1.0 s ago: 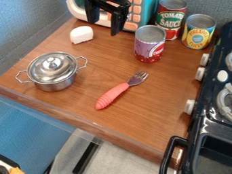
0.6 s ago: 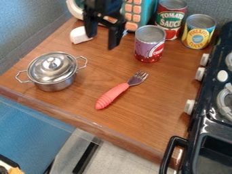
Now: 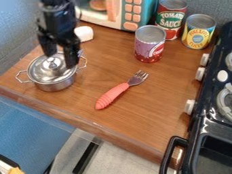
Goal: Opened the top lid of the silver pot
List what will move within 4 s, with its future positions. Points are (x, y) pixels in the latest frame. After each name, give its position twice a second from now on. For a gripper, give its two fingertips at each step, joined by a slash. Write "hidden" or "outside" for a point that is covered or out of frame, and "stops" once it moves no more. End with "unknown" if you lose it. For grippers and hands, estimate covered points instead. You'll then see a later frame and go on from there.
silver pot lid: (52, 67) (52, 67) (52, 67) (50, 68) (61, 56) (86, 75) (112, 95) (132, 111) (134, 118)
black robot gripper: (50, 56)/(71, 68) (40, 55)/(60, 64) (41, 57)/(58, 65) (44, 60)/(54, 65) (54, 47)/(63, 52) (81, 66)/(89, 72) (107, 86)/(115, 92) (128, 102)/(136, 110) (129, 103)/(141, 116)

